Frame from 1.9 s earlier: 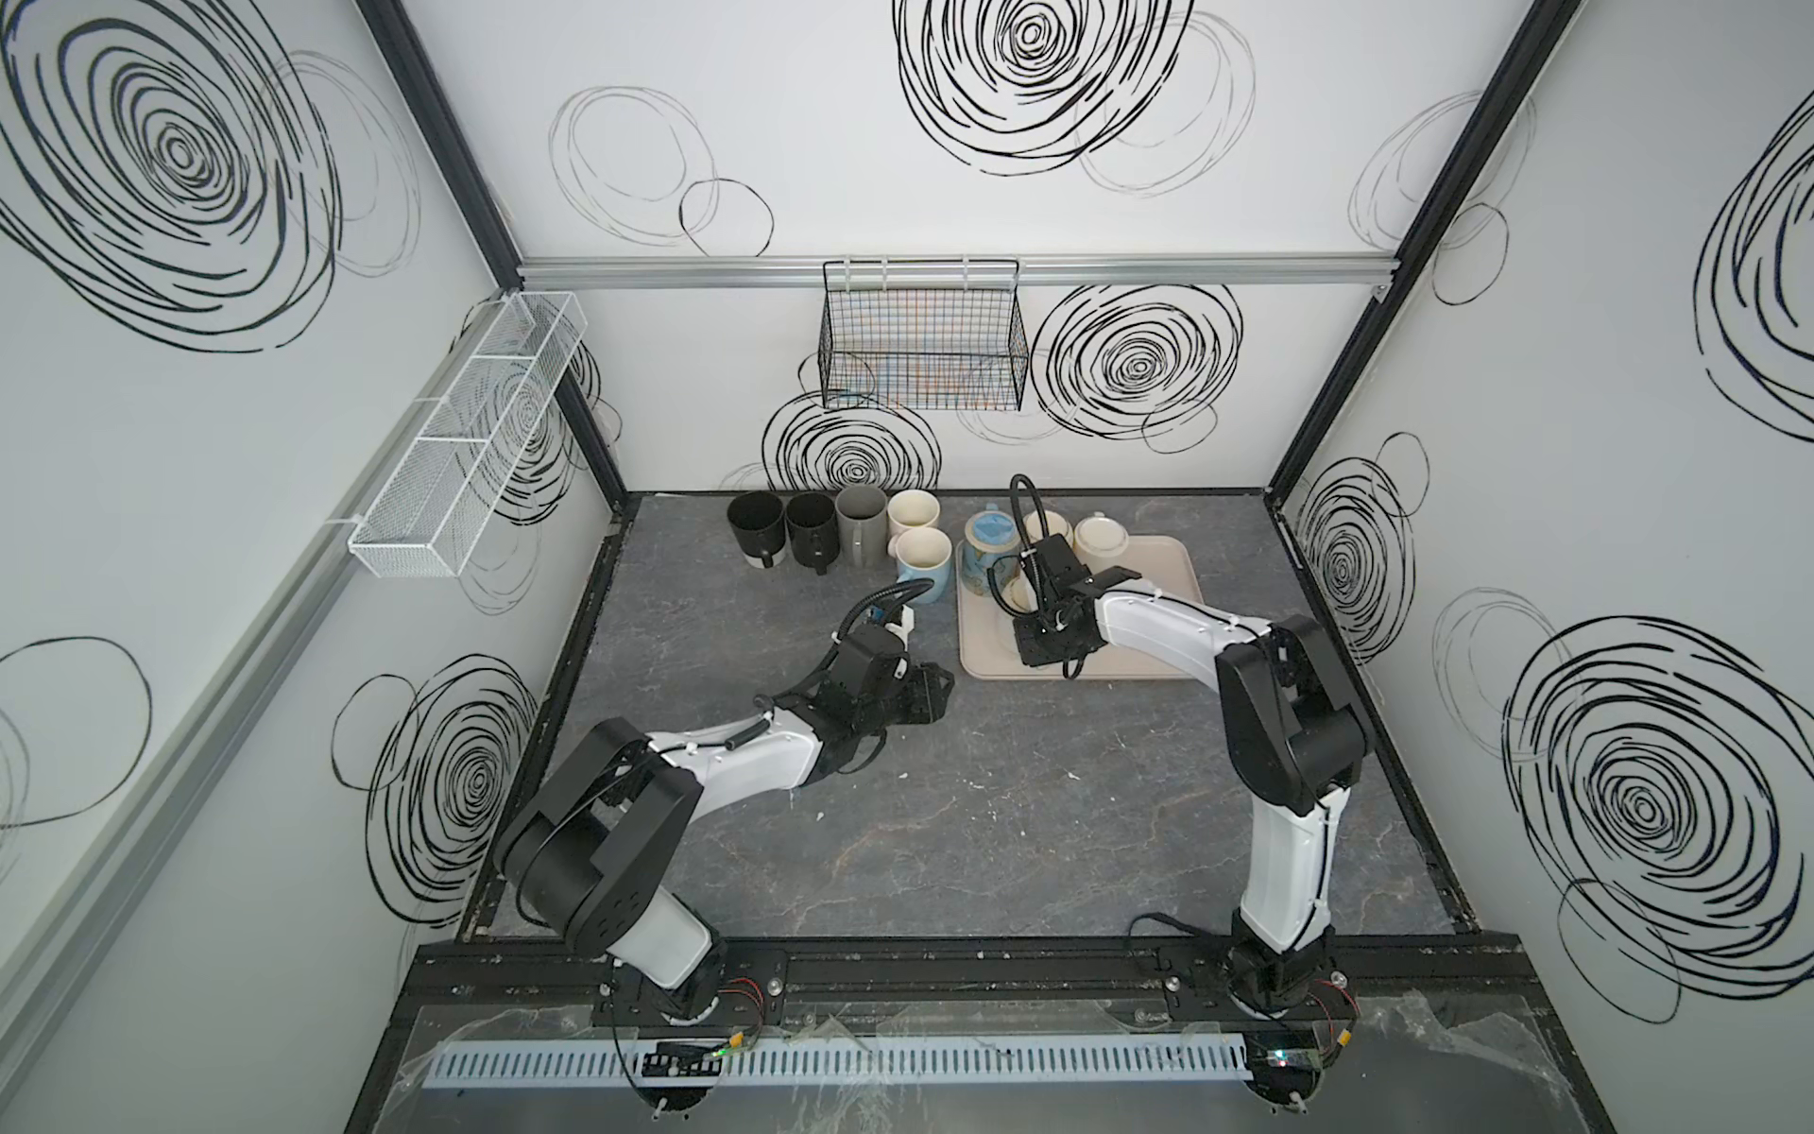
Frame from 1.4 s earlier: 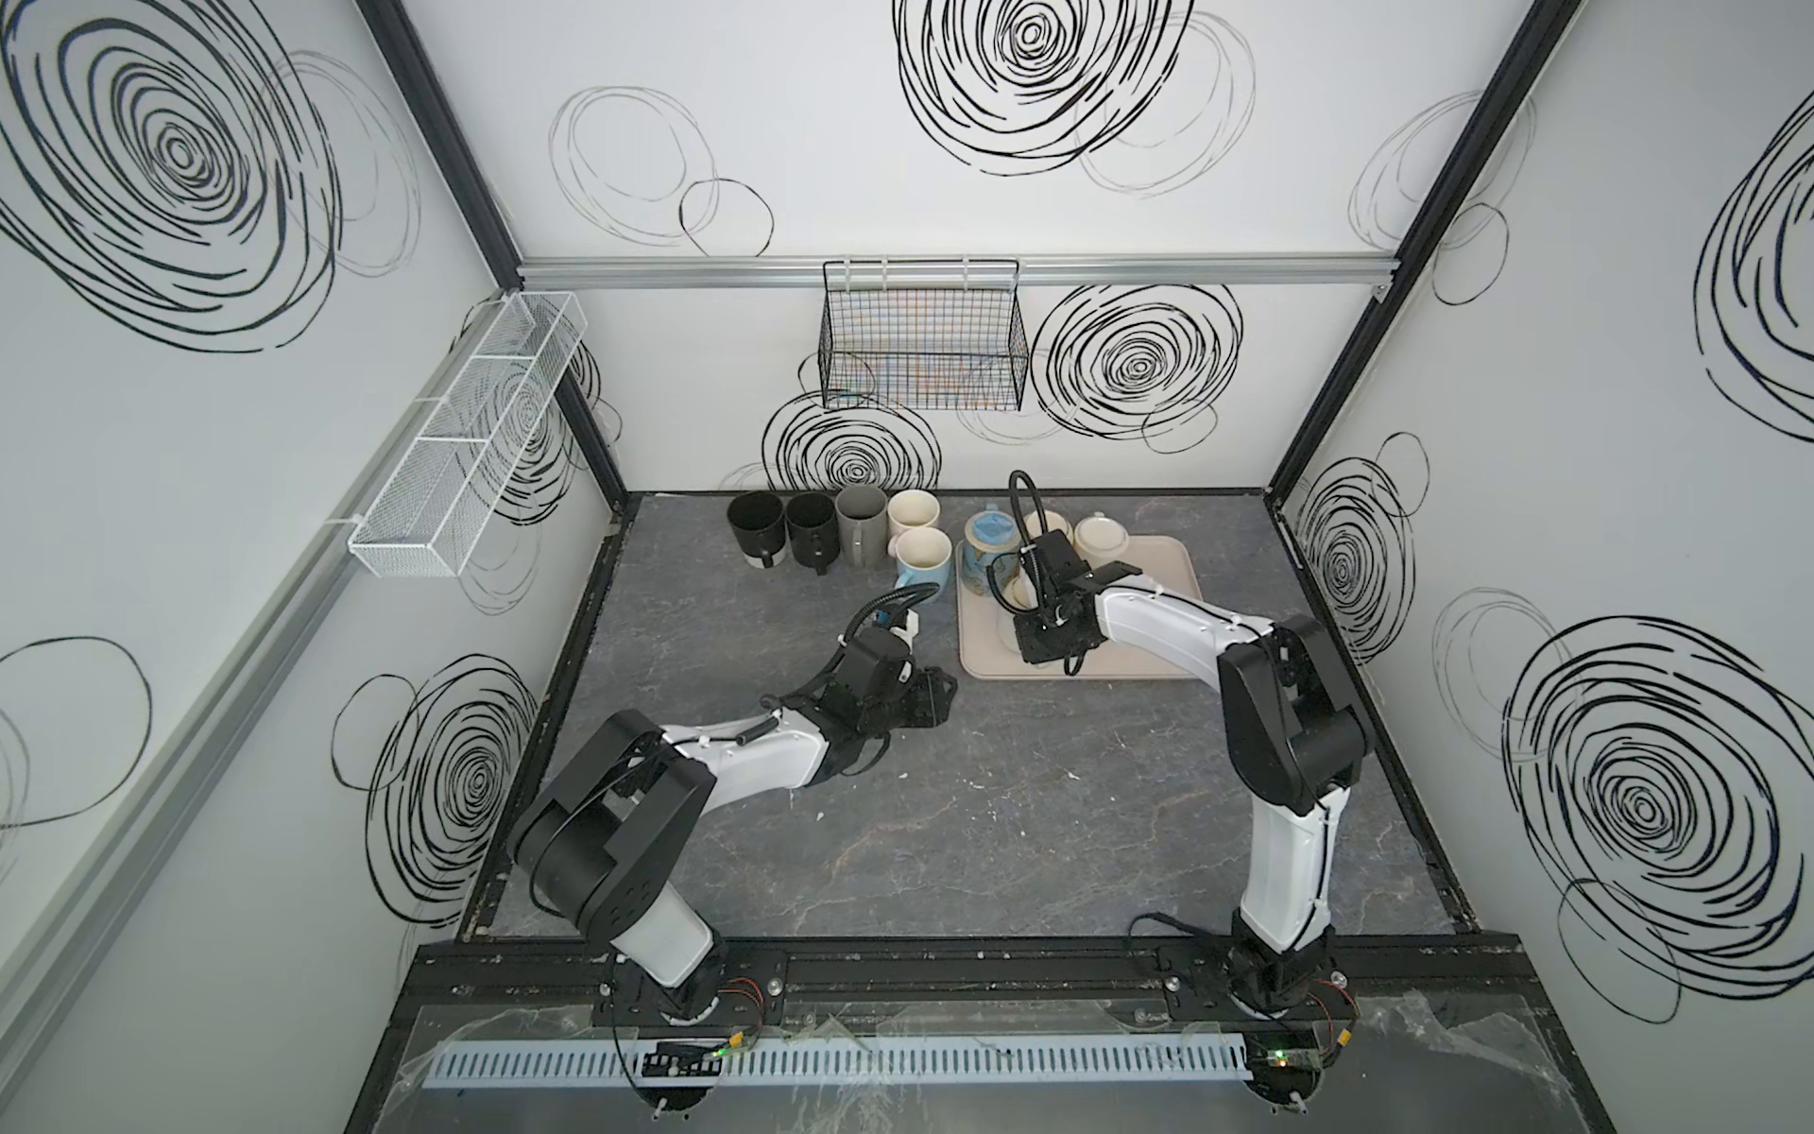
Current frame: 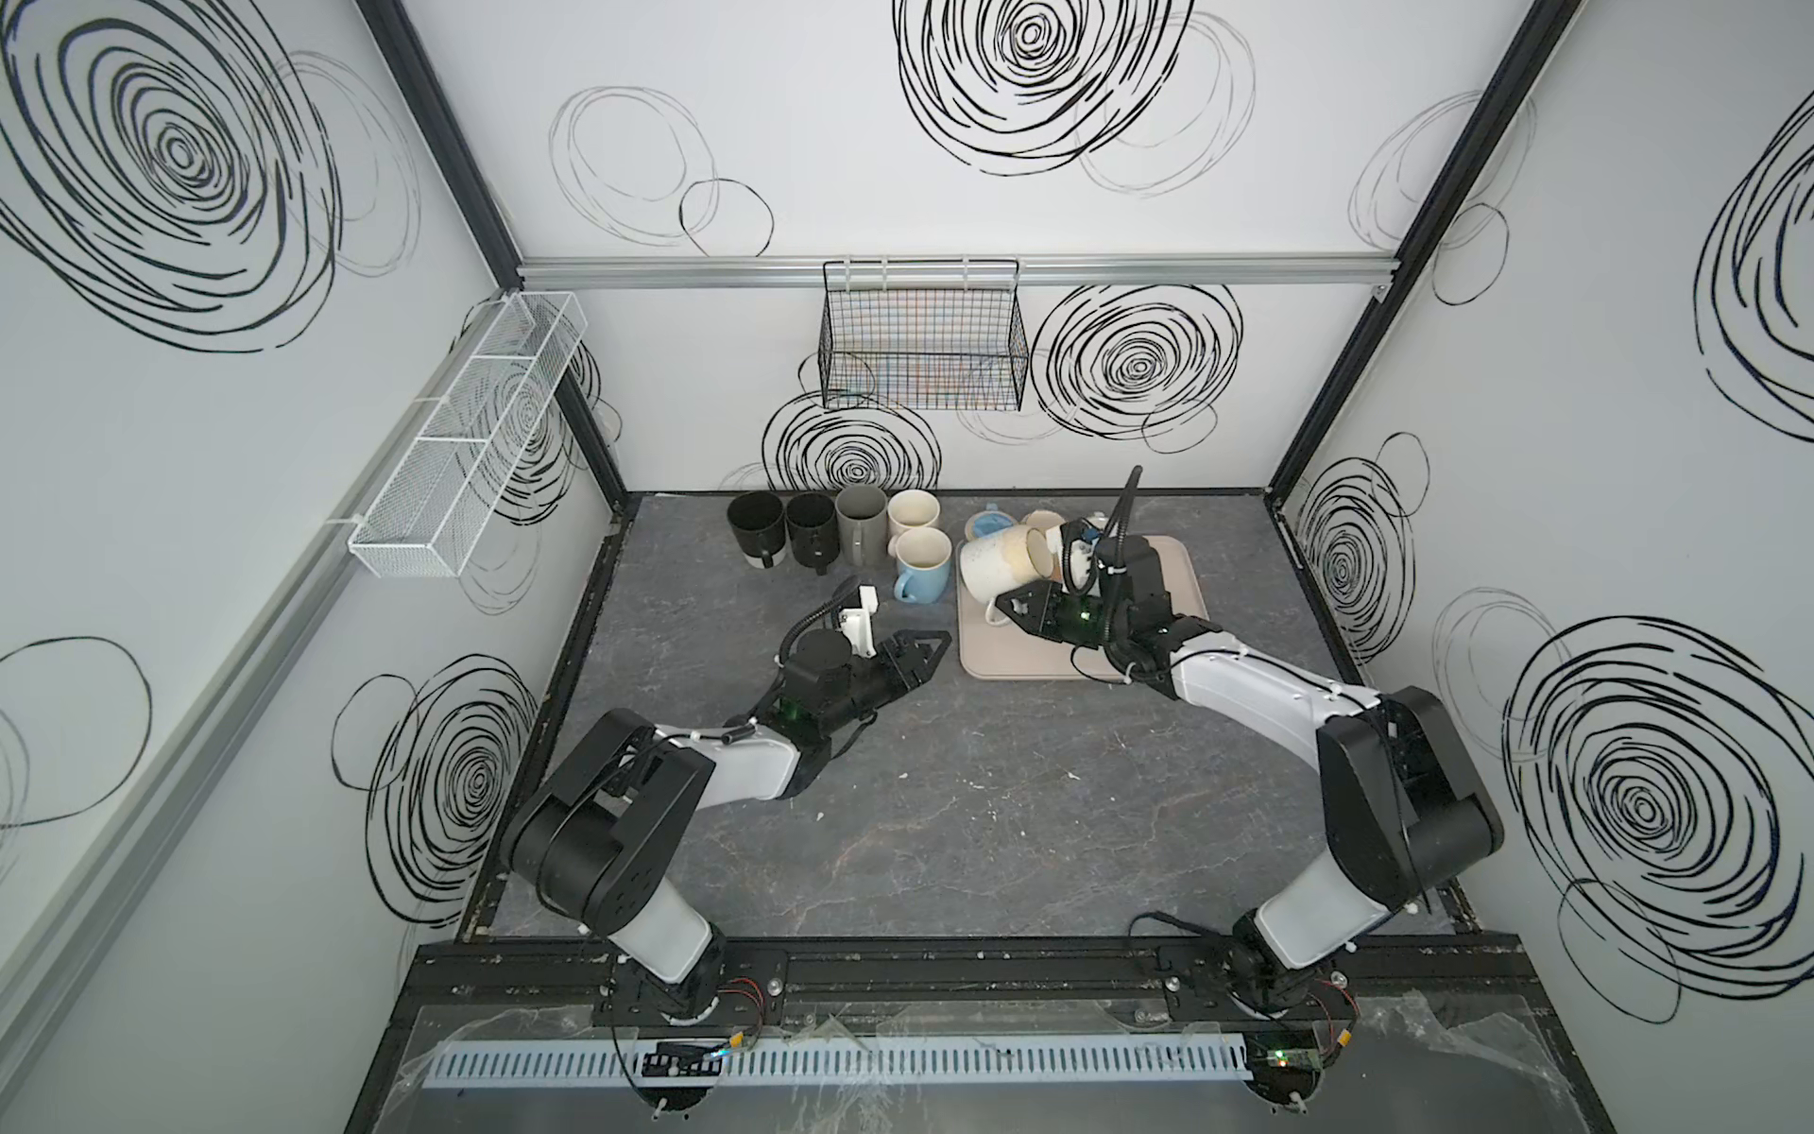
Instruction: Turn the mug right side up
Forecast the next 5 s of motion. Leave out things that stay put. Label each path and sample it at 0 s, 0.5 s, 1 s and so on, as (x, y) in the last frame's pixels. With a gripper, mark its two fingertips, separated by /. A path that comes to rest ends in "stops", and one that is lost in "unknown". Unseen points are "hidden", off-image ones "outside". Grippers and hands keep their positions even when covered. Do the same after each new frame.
cream speckled mug: (998, 564) (977, 553) (956, 541) (935, 530) (935, 533) (935, 553) (924, 578) (883, 635) (849, 644) (841, 618) (858, 592)
robot's left gripper: (931, 647)/(948, 635) (923, 615)/(935, 604) (924, 608)/(934, 598) (938, 589)/(942, 582) (939, 588)/(940, 584) (938, 605)/(938, 600) (925, 627)/(926, 622) (889, 685)/(894, 680) (833, 690)/(841, 686) (824, 648)/(834, 648) (840, 619)/(849, 622)
robot's right gripper: (997, 603)/(1003, 604) (946, 590)/(950, 590) (936, 595)/(940, 595) (931, 584)/(934, 584) (934, 583)/(940, 584) (946, 592)/(959, 595) (975, 582)/(992, 589) (1021, 582)/(1042, 590) (1049, 567)/(1071, 575) (1088, 536)/(1109, 547) (1098, 510)/(1120, 523)

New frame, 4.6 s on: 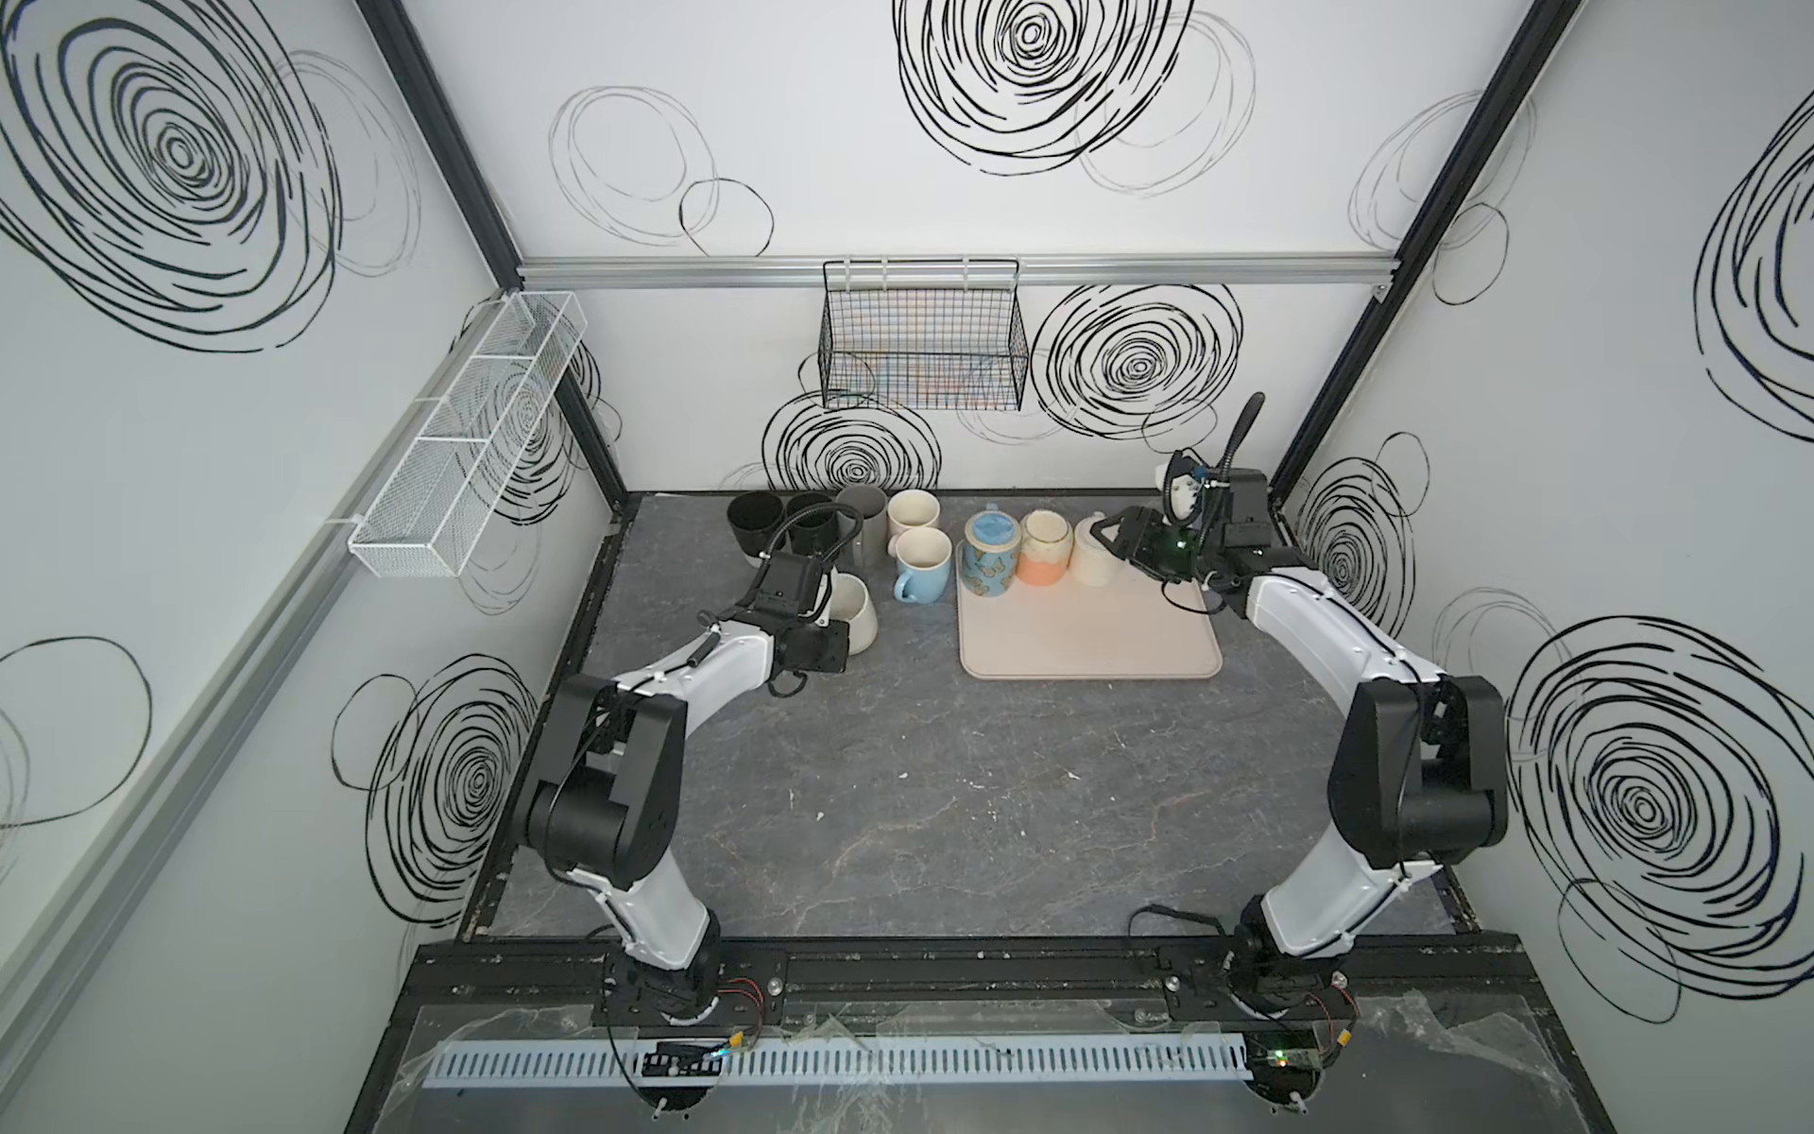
cream speckled mug: (845, 612) (862, 587) stops
white mug with red interior: (1100, 550) (1100, 550) (1100, 550) (1100, 550) (1100, 553) (1103, 581) (1109, 607) (1109, 617) (1092, 633) (1070, 646) (1070, 636)
robot's left gripper: (830, 645)/(840, 646) (841, 614)/(851, 617) (839, 596)/(859, 603) (831, 591)/(857, 599) (828, 599)/(858, 606) (859, 602)/(891, 612) (907, 616)/(939, 628) (910, 633)/(944, 645) (902, 632)/(936, 644) (909, 633)/(943, 645) (989, 645)/(1021, 663)
robot's right gripper: (1093, 529)/(1114, 541) (1097, 507)/(1120, 519) (1093, 508)/(1115, 518) (1086, 503)/(1107, 510) (1084, 533)/(1103, 535) (1087, 575)/(1102, 575) (1107, 599)/(1133, 599) (1093, 573)/(1121, 575) (1055, 604)/(1081, 603) (1039, 612)/(1066, 606) (1051, 596)/(1078, 593)

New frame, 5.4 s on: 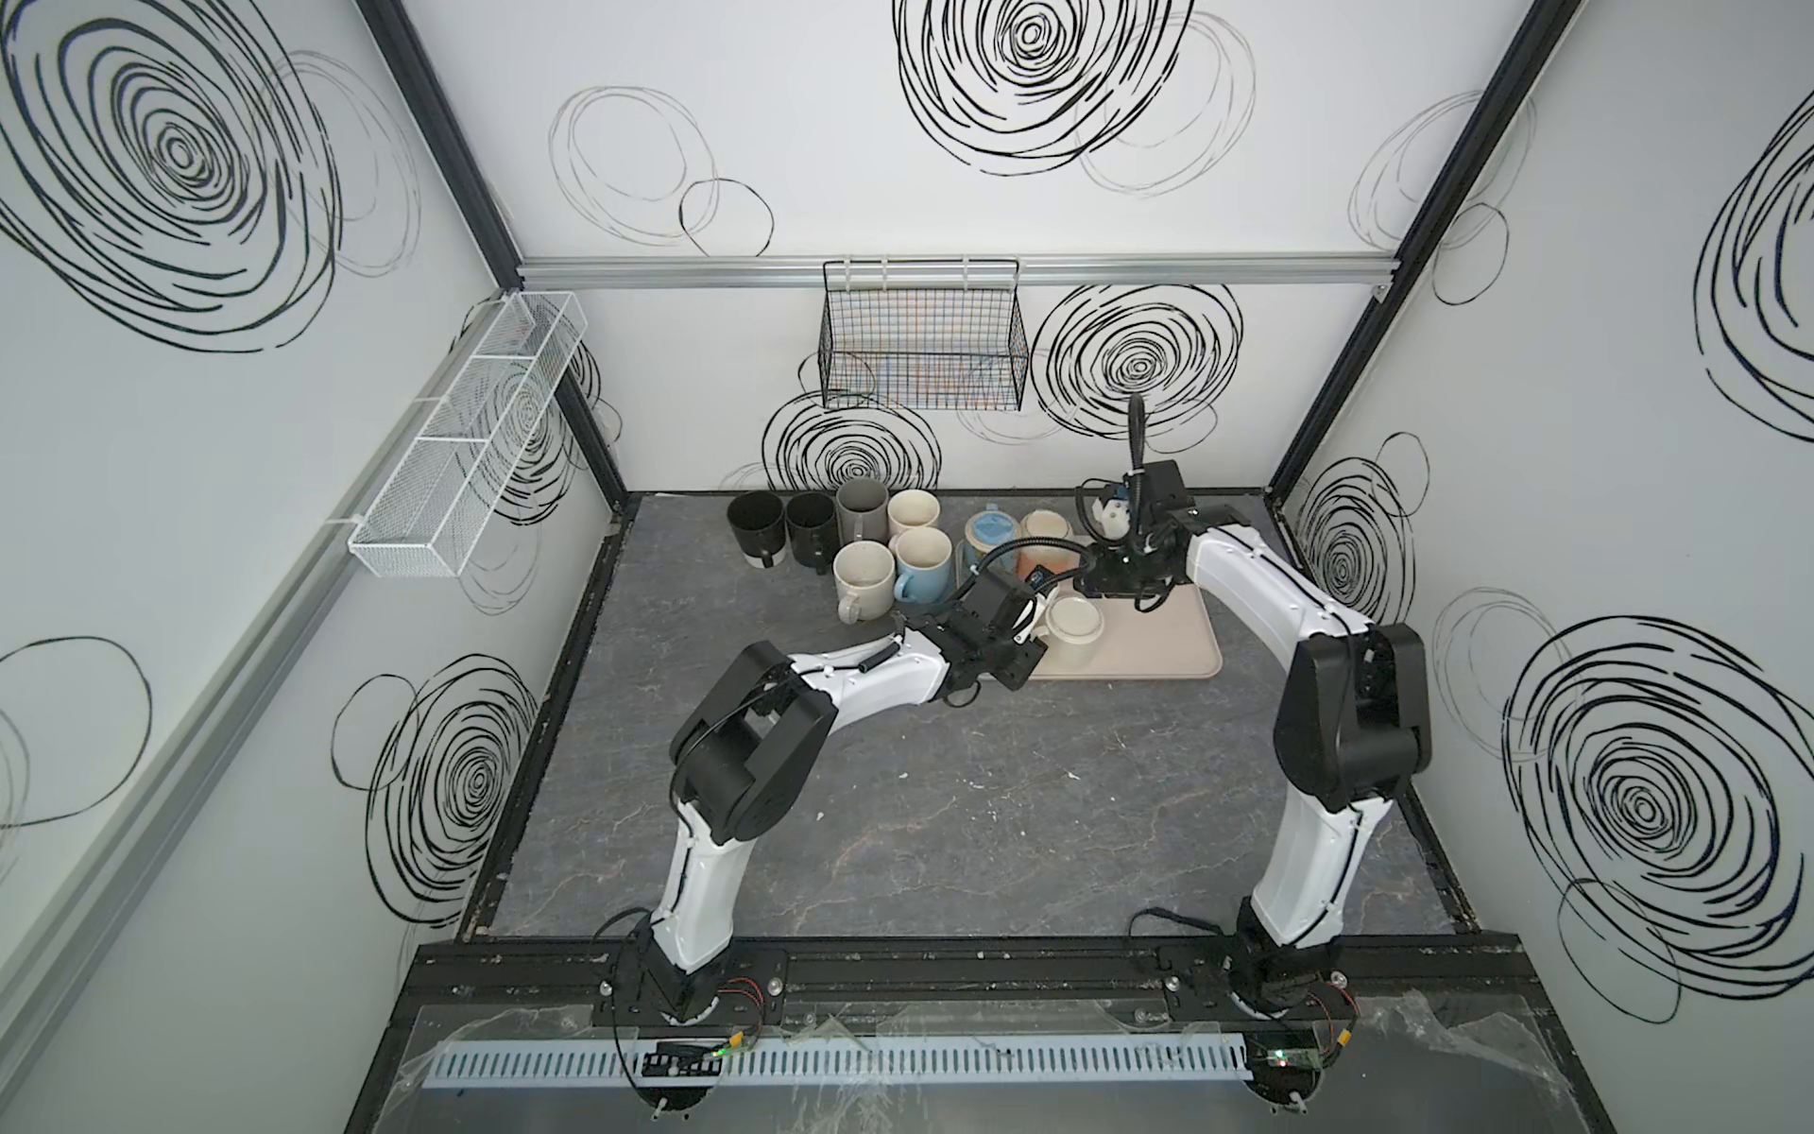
white mug with red interior: (1071, 629) (1071, 628) (1063, 617) (1033, 597) (1040, 573) (1040, 541) (1039, 540) (1031, 535) (1015, 531) (988, 536) (932, 577)
robot's left gripper: (1013, 630)/(1040, 651) (1035, 621)/(1053, 640) (1044, 624)/(1049, 629) (1010, 622)/(1017, 623) (1026, 599)/(1031, 597) (1027, 574)/(1031, 572) (1025, 577)/(1029, 574) (1023, 577)/(1027, 574) (1016, 573)/(1018, 569) (984, 592)/(990, 584) (872, 647)/(884, 635)
robot's right gripper: (1078, 585)/(1107, 585) (1110, 603)/(1136, 612) (1107, 606)/(1128, 620) (1104, 625)/(1117, 645) (1062, 614)/(1069, 635) (1051, 587)/(1055, 609) (1062, 562)/(1064, 583) (1043, 566)/(1046, 586) (1023, 566)/(1024, 573) (994, 563)/(996, 568) (949, 611)/(955, 612)

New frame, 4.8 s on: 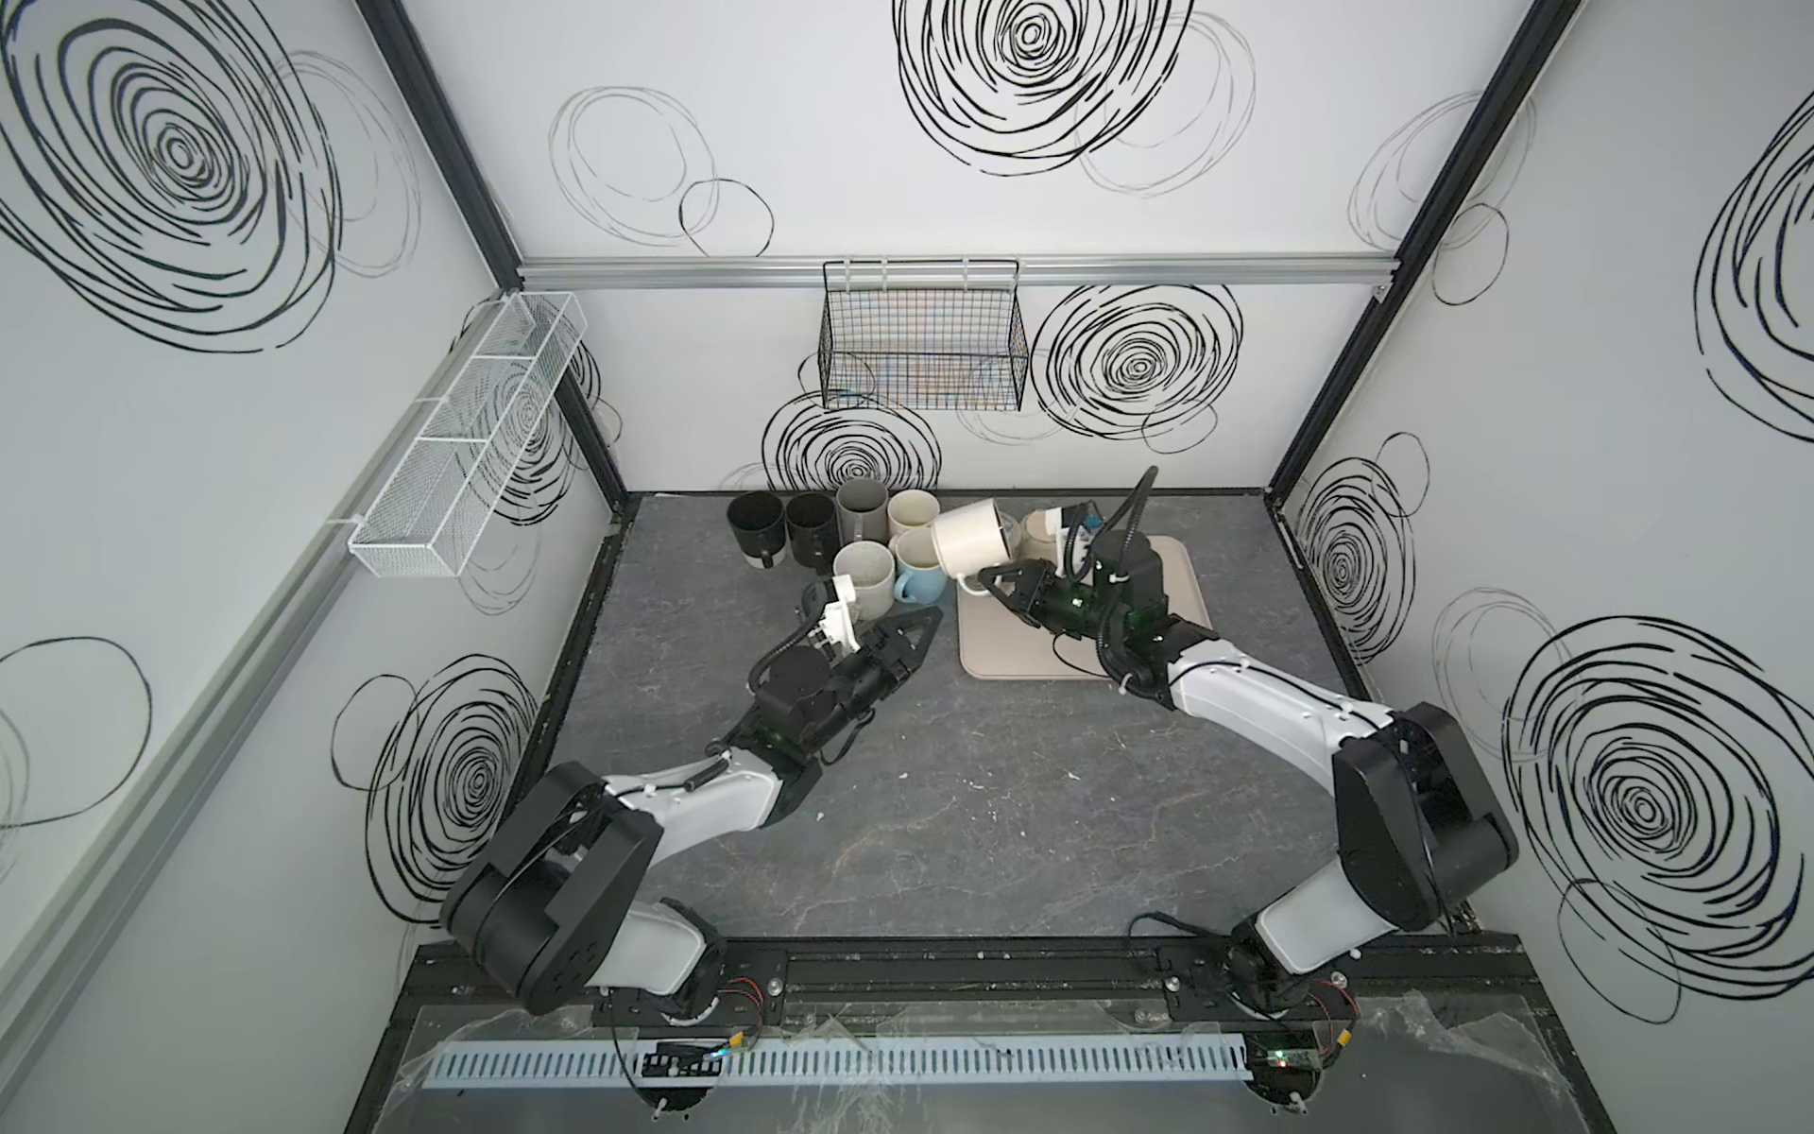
white mug with red interior: (969, 541) (876, 629) (805, 644) (786, 625) (790, 616) (800, 608) (803, 612) (806, 607) (809, 593) stops
robot's left gripper: (928, 621)/(936, 611) (795, 666)/(807, 650) (758, 715)/(769, 696) (764, 687)/(772, 668) (773, 634)/(780, 617) (776, 596)/(784, 581) (746, 616)/(771, 598) (773, 637)/(794, 621) (783, 612)/(802, 596) (767, 591)/(794, 574) (816, 593)/(845, 581)
robot's right gripper: (979, 579)/(983, 582) (904, 656)/(911, 653) (839, 662)/(845, 656) (821, 640)/(828, 634) (799, 649)/(820, 636) (773, 658)/(794, 646) (816, 595)/(839, 586) (926, 583)/(950, 580) (979, 563)/(1004, 563) (1050, 516)/(1076, 522) (1040, 503)/(1063, 507)

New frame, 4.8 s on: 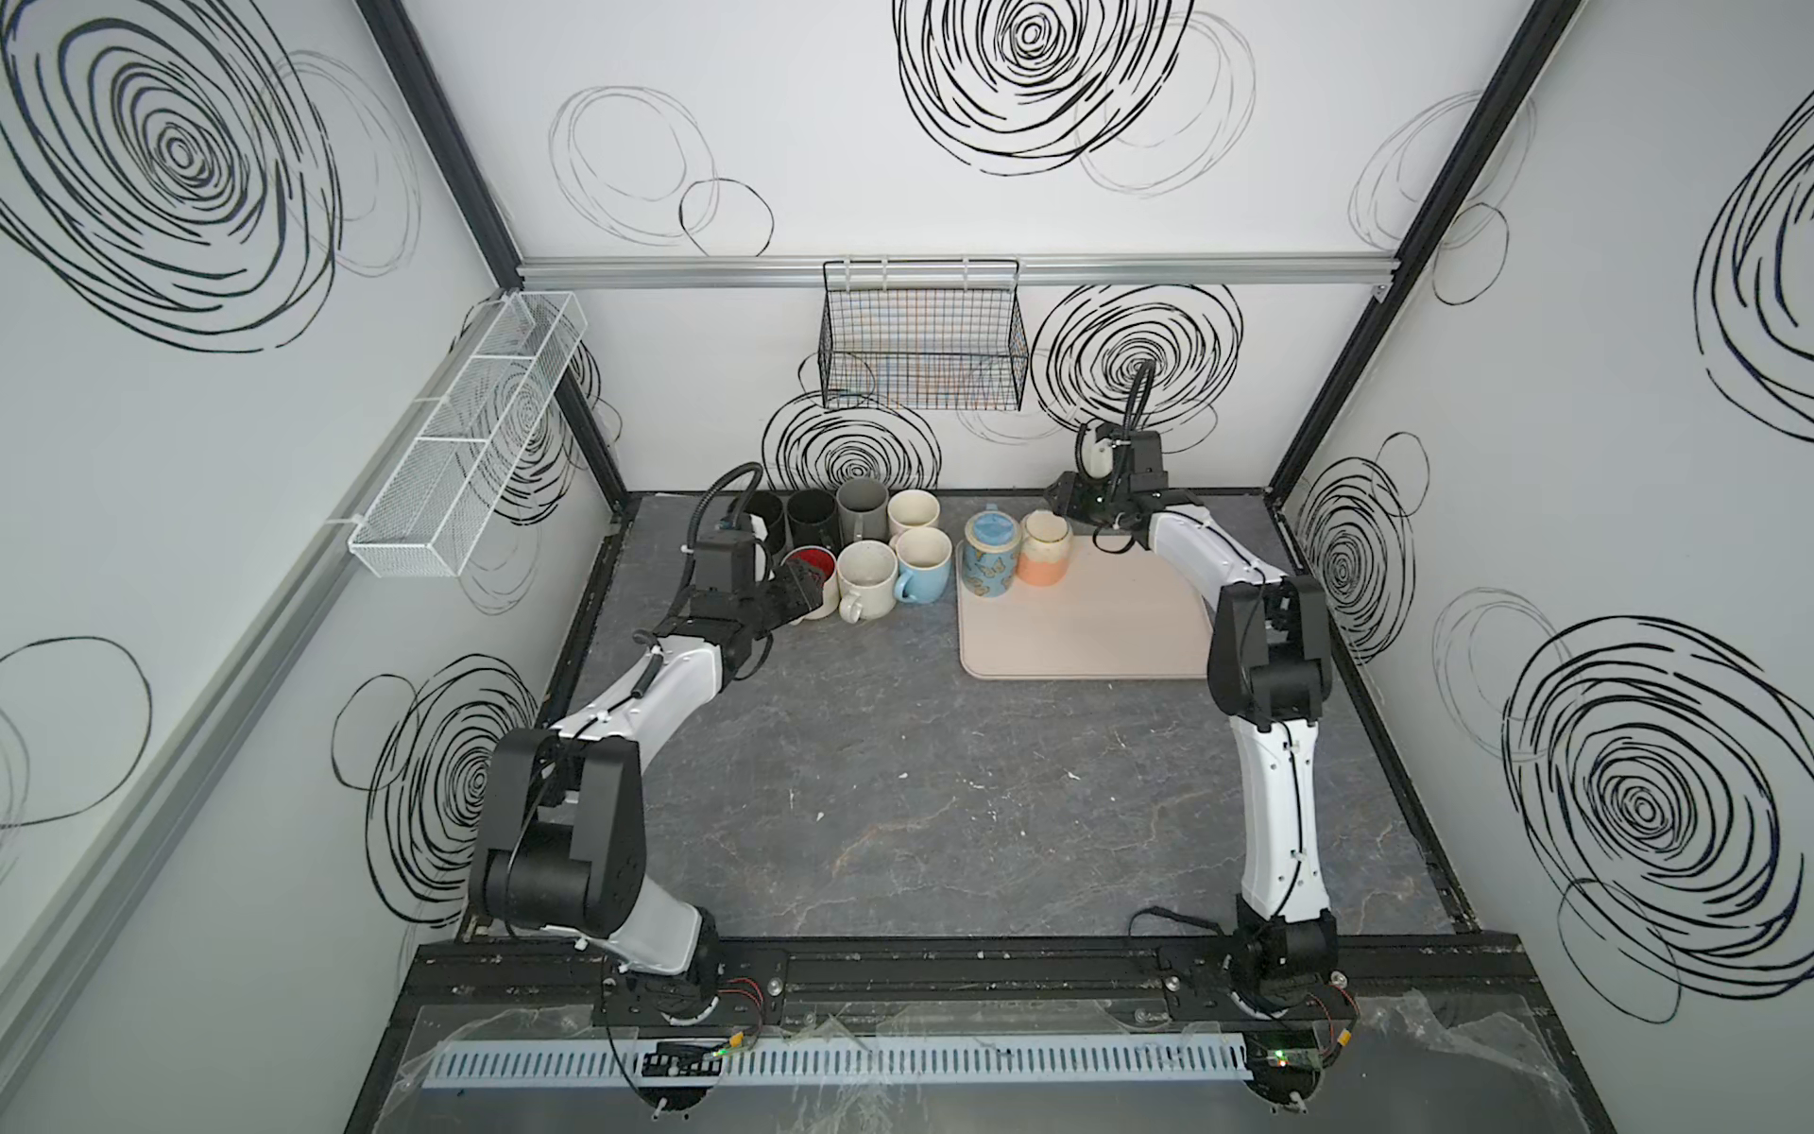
orange and cream mug: (1043, 547) (1049, 564) (1066, 618) (1009, 635) (1003, 632) (1018, 630) (1025, 628) (1031, 627) (1039, 627) stops
robot's left gripper: (796, 589)/(824, 576) (825, 594)/(854, 583) (876, 618)/(907, 611) (927, 645)/(956, 641) (949, 615)/(977, 610) (966, 625)/(991, 619) (1020, 654)/(1045, 650) (980, 597)/(1004, 589) (1009, 610)/(1029, 600) (1067, 661)/(1087, 655) (999, 592)/(1021, 583)
robot's right gripper: (1046, 493)/(1070, 498) (1048, 520)/(1071, 523) (1058, 574)/(1079, 577) (1016, 596)/(1040, 594) (1048, 580)/(1072, 584) (1030, 647)/(1053, 654) (1063, 619)/(1083, 627) (1057, 632)/(1082, 641) (1047, 634)/(1068, 645) (1080, 603)/(1102, 614) (1054, 575)/(1084, 582)

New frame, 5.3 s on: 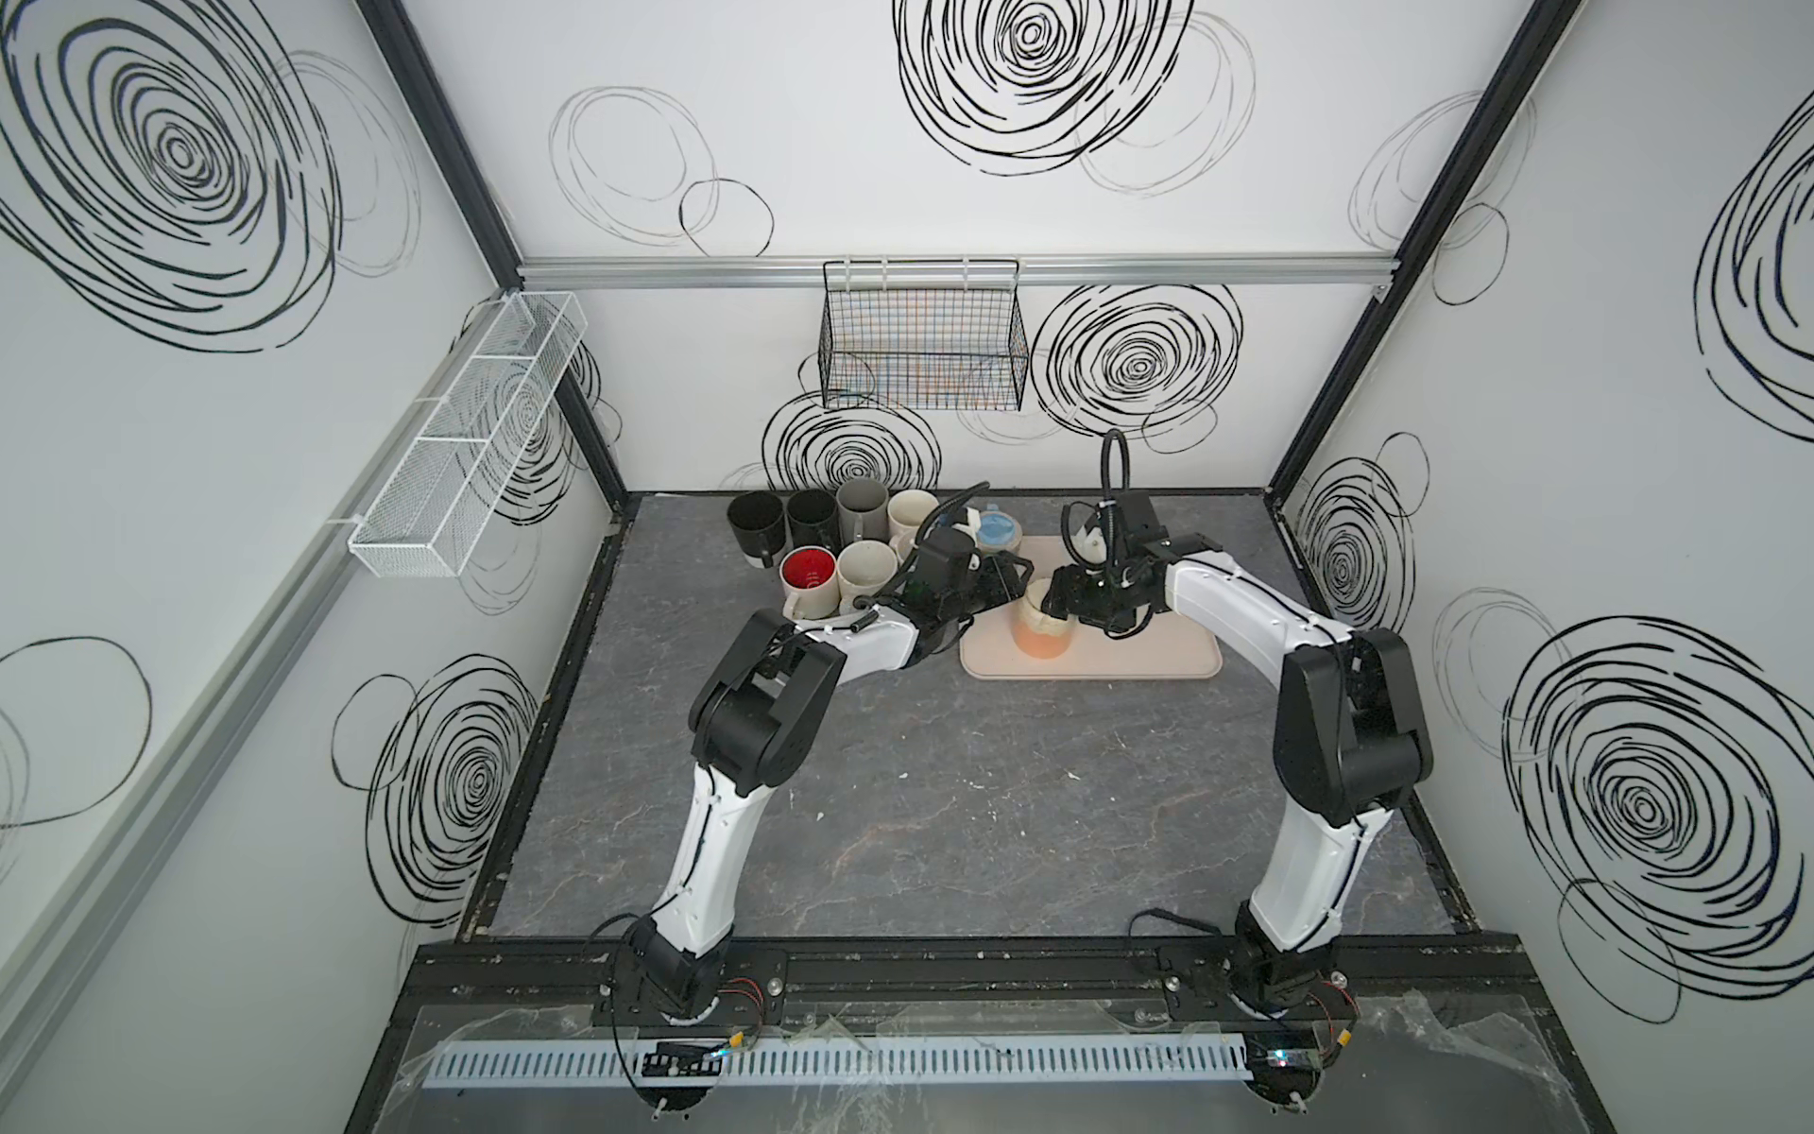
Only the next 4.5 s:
orange and cream mug: (1043, 621) (1055, 626) (1070, 633) (1065, 635) (1060, 638) (1060, 632) (1029, 578) (999, 524) (983, 493) (981, 486)
robot's left gripper: (1009, 573)/(1032, 565) (1022, 591)/(1045, 583) (1036, 617)/(1063, 615) (1000, 610)/(1026, 633) (1016, 627)/(1029, 648) (1022, 640)/(1028, 647) (1019, 616)/(1026, 620) (986, 543)/(991, 543) stops
robot's right gripper: (1045, 609)/(1081, 617) (1060, 609)/(1081, 613) (1077, 600)/(1101, 602) (1066, 605)/(1090, 606) (1063, 603)/(1087, 604) (1078, 581)/(1106, 586) (1114, 592)/(1136, 603) (1057, 578)/(1070, 583) (1011, 569)/(1020, 573) (998, 545)/(1004, 547)

